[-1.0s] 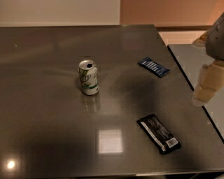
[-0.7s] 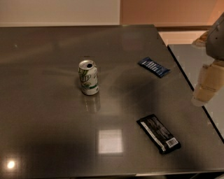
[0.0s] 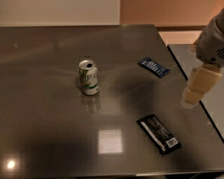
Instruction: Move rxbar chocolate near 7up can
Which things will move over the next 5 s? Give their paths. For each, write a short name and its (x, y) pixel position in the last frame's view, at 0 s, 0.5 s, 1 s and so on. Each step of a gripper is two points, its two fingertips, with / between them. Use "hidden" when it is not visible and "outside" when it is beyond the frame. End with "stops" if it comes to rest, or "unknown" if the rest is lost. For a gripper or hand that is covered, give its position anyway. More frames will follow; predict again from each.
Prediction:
black rxbar chocolate bar: (159, 134) (159, 134) (159, 134) (159, 134) (159, 134) (159, 134) (159, 134) (160, 133) (156, 117) (148, 99) (140, 87)
robot gripper: (186, 106)/(190, 50) (165, 115)/(180, 59) (151, 124)/(174, 71) (141, 132)/(171, 84) (136, 139)/(172, 97) (134, 143)/(171, 108) (139, 143)/(169, 114) (148, 135)/(164, 120) (148, 118)/(159, 109) (141, 99)/(151, 91) (133, 88)/(142, 80)

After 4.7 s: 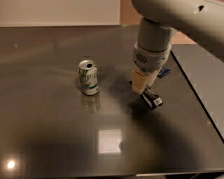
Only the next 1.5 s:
black rxbar chocolate bar: (146, 93) (137, 84) (127, 76) (121, 70)
robot gripper: (139, 93)/(149, 85) (130, 85)/(139, 77) (121, 76)/(130, 69) (115, 70)/(124, 64)

